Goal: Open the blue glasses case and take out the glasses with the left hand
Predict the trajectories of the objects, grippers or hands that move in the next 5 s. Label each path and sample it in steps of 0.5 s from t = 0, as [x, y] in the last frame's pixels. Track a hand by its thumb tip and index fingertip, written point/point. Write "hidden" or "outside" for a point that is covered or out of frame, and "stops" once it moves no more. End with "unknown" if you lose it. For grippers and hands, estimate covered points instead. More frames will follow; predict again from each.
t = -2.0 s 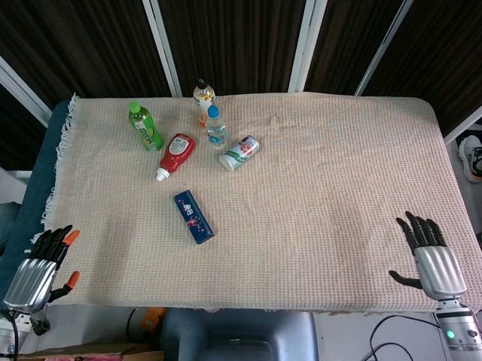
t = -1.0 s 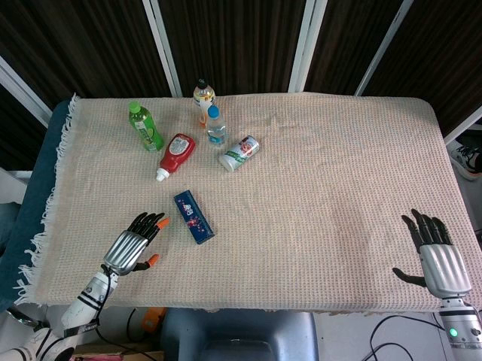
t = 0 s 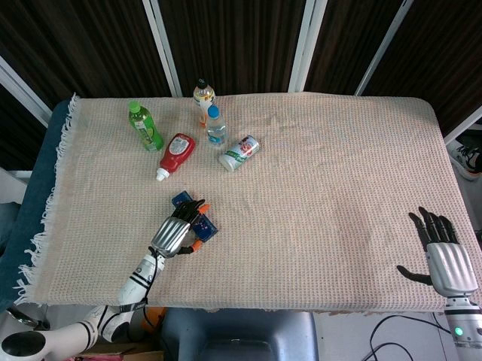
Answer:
blue glasses case: [195, 217] [195, 213] [192, 209] [191, 208] [191, 208] [191, 208] [192, 208] [191, 206] [193, 199] stops
left robot hand: [200, 241]/[209, 205] [216, 227]/[222, 191] [209, 218]/[214, 185] [202, 217]/[209, 194] [200, 216]/[206, 197] [201, 216]/[206, 201] [202, 214]/[207, 204] [200, 205]/[203, 195] [197, 190]/[197, 157] [192, 195]/[199, 182] [175, 208]/[183, 200]
right robot hand: [398, 267]/[409, 213] [404, 265]/[419, 211] [403, 267]/[418, 212] [402, 269]/[416, 214] [403, 269]/[417, 214] [403, 269]/[418, 214] [403, 268]/[417, 213] [405, 267]/[421, 211] [405, 266]/[421, 211] [400, 269]/[414, 214] [398, 271]/[410, 216]

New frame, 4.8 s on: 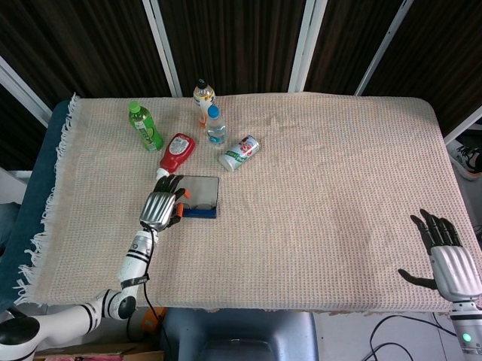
blue glasses case: [194, 197] [194, 197] [187, 221] [185, 243] [200, 255] [205, 257] [204, 257] [201, 257] [197, 260] [191, 260] [185, 261]
thin-framed glasses: [194, 208] [194, 208] [193, 227] [196, 244] [211, 255] [215, 257] [214, 257] [212, 256] [206, 252] [195, 247] [187, 247]
left robot hand: [181, 205]/[188, 196] [167, 212]/[175, 206] [176, 236]/[183, 233] [188, 259]/[194, 258] [204, 270]/[211, 267] [217, 262]/[225, 258] [227, 247]/[238, 240] [224, 241]/[234, 235] [204, 231]/[210, 227] [183, 231]/[188, 226] [173, 235]/[178, 226]
right robot hand: [398, 271]/[410, 216] [398, 272]/[410, 217] [398, 273]/[410, 218] [399, 274]/[411, 219] [403, 275]/[418, 218] [404, 274]/[421, 218] [405, 273]/[422, 217] [406, 273]/[423, 217] [405, 274]/[420, 217] [402, 274]/[417, 218] [400, 275]/[414, 218]

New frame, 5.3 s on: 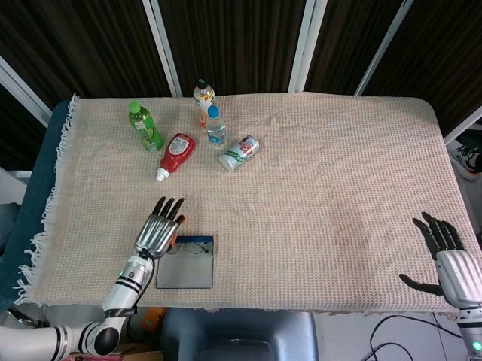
blue glasses case: [185, 262] [185, 262] [185, 262] [185, 262] [184, 261] [183, 258] [183, 250] [183, 244] [182, 234] [181, 235] [176, 217]
thin-framed glasses: [187, 247] [187, 247] [187, 247] [187, 247] [186, 247] [185, 244] [185, 236] [185, 230] [182, 229] [176, 258] [175, 256]
left robot hand: [176, 235]/[185, 221] [190, 243]/[202, 224] [188, 246]/[199, 231] [188, 244]/[196, 233] [187, 243]/[196, 234] [187, 240]/[195, 231] [188, 231]/[195, 223] [188, 225]/[194, 217] [184, 217]/[190, 208] [183, 218]/[188, 209] [177, 201]/[181, 190]

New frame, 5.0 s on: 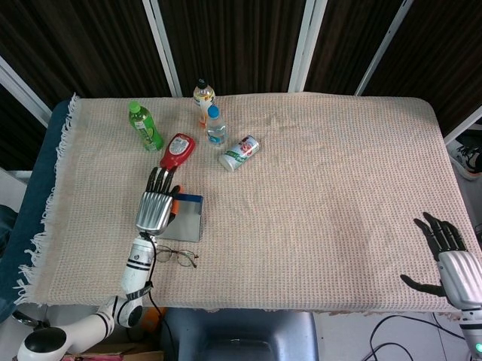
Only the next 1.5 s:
left robot hand: [177, 201]/[181, 190] [176, 195]/[181, 181] [168, 214]/[174, 181] [132, 253]/[140, 215]
right robot hand: [401, 276]/[414, 219] [404, 274]/[419, 218] [399, 277]/[412, 220] [391, 281]/[399, 224]

